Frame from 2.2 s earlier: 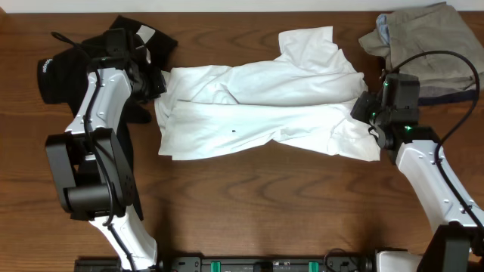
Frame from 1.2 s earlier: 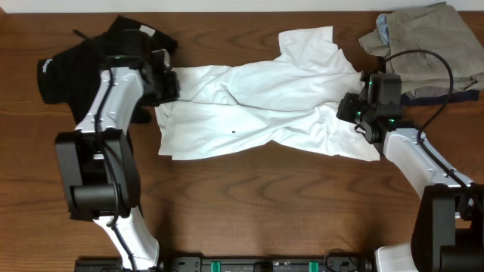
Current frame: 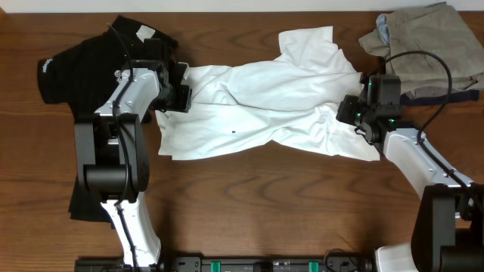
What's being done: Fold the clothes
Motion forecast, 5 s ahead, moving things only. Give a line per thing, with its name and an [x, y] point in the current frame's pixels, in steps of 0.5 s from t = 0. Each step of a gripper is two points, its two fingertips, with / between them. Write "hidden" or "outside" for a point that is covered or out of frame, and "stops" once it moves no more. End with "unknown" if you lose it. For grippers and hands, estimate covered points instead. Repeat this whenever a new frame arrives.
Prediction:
white t-shirt: [273, 104] [273, 104] [273, 105] [272, 106] [269, 105] [267, 107] [266, 109] [266, 108] [266, 108] [267, 109] [267, 113]
robot's left gripper: [175, 102]/[190, 104] [178, 102]/[187, 104] [183, 103]/[184, 103] [173, 107]/[174, 107] [160, 110]/[161, 110] [156, 112]/[164, 111] [158, 104]/[172, 104] [164, 106]/[169, 106] [163, 110]/[164, 110] [151, 135]/[152, 135] [129, 160]/[130, 160]
robot's right gripper: [343, 104]/[344, 105] [343, 104]/[344, 105] [343, 104]/[344, 105] [344, 108]/[344, 108] [353, 112]/[353, 112] [354, 113]/[354, 113] [354, 112]/[354, 112] [354, 111]/[354, 111] [354, 111]/[354, 111] [353, 120]/[353, 120] [367, 152]/[367, 152]

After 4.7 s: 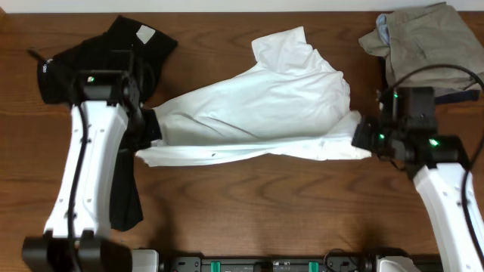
white t-shirt: [268, 110] [266, 115] [263, 119] [259, 120] stops
robot's left gripper: [140, 148]/[141, 148] [130, 157]/[131, 157] [142, 152]/[143, 152] [149, 137]/[150, 137] [132, 132]/[159, 122] [137, 82]/[169, 73] [139, 102]/[168, 94] [146, 109]/[170, 104] [151, 108]/[167, 105] [152, 109]/[166, 106] [158, 108]/[160, 108]
robot's right gripper: [359, 134]/[359, 134] [367, 150]/[367, 150] [351, 117]/[351, 117] [337, 104]/[337, 104] [328, 76]/[359, 75] [318, 41]/[352, 34] [284, 39]/[314, 29] [280, 46]/[306, 38] [279, 38]/[305, 33] [292, 40]/[294, 39] [309, 38]/[309, 38]

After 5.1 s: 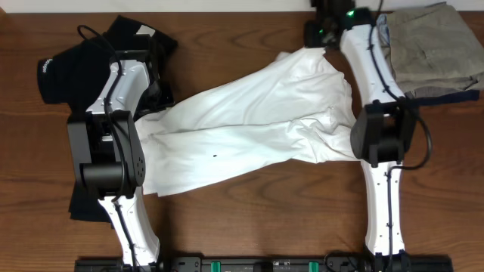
white t-shirt: [259, 125] [265, 127] [276, 122] [276, 122] [276, 121] [276, 119] [265, 119] [265, 129] [266, 133] [268, 135] [271, 134]
robot's left gripper: [158, 108]/[159, 108] [158, 102]/[159, 102] [164, 98]/[172, 96] [163, 97]/[186, 92] [177, 101]/[197, 97] [183, 95]/[184, 95] [165, 90]/[166, 90] [164, 110]/[164, 110] [164, 120]/[165, 119] [153, 141]/[174, 138] [145, 135]/[173, 130]
robot's right gripper: [316, 36]/[316, 36] [333, 43]/[333, 43] [348, 40]/[348, 40] [347, 40]/[347, 40] [347, 40]/[347, 40] [347, 40]/[347, 40] [347, 63]/[347, 63] [346, 84]/[346, 84] [343, 96]/[343, 96] [345, 112]/[354, 113] [339, 89]/[372, 88]

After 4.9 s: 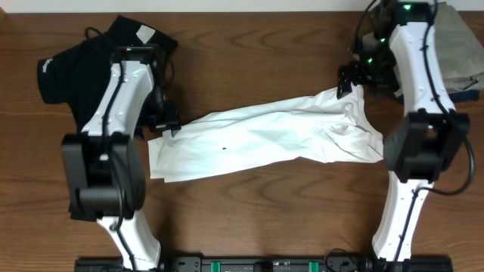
robot's left gripper: [146, 139]/[174, 135] [147, 138]/[172, 130] [154, 156]/[178, 150] [150, 154]/[175, 149] [147, 157]/[171, 152] [139, 154]/[165, 150] [140, 157]/[163, 153] [158, 155]/[163, 153] [142, 155]/[162, 149] [136, 157]/[157, 152] [141, 159]/[162, 152]
robot's right gripper: [338, 96]/[371, 96] [343, 85]/[376, 83] stops

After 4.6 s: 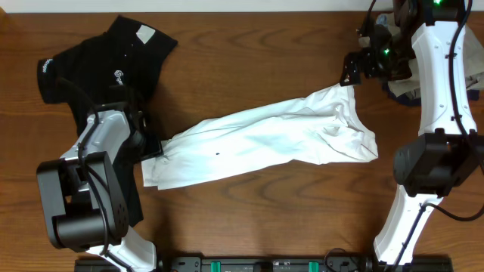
white t-shirt: [266, 138] [268, 138] [271, 138] [262, 138] [242, 134] [233, 134] [240, 134] [252, 134] [255, 134] stops
robot's left gripper: [136, 160]/[157, 154] [143, 157]/[164, 151] [170, 147]/[170, 146] [148, 146]/[149, 146] [131, 119]/[132, 118] [120, 108]/[121, 108] [163, 103]/[164, 102] [207, 112]/[207, 112] [220, 112]/[241, 113] [179, 117]/[204, 116] [206, 136]/[218, 137]
robot's right gripper: [342, 83]/[376, 80] [342, 83]/[376, 80] [342, 83]/[376, 80] [340, 79]/[369, 78] [325, 95]/[325, 95] [307, 124]/[307, 124] [306, 131]/[306, 131] stops

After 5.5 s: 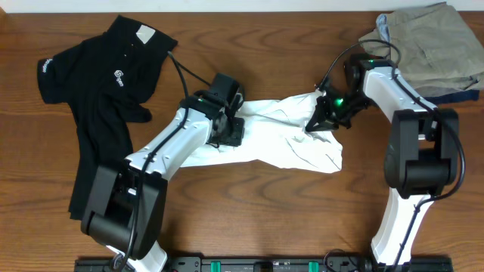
white t-shirt: [256, 134] [256, 134] [256, 134] [256, 134] [256, 134] [256, 134] [270, 137] [273, 133] [273, 127] [255, 134] [249, 141]
robot's left gripper: [233, 135]/[243, 137] [242, 132]/[253, 134] [211, 108]/[234, 110] [176, 108]/[204, 106] [172, 108]/[200, 106] [172, 108]/[200, 106] [172, 109]/[200, 107] [172, 109]/[200, 107] [172, 110]/[200, 108] [174, 111]/[201, 109] [154, 106]/[181, 101]
robot's right gripper: [308, 128]/[308, 128] [320, 113]/[340, 116] [326, 114]/[355, 118] [320, 114]/[352, 118] [313, 122]/[342, 128] [305, 121]/[325, 125] [319, 134]/[319, 134] [356, 126]/[356, 126] [284, 109]/[284, 109] [234, 129]/[245, 127] [246, 123]/[265, 120]

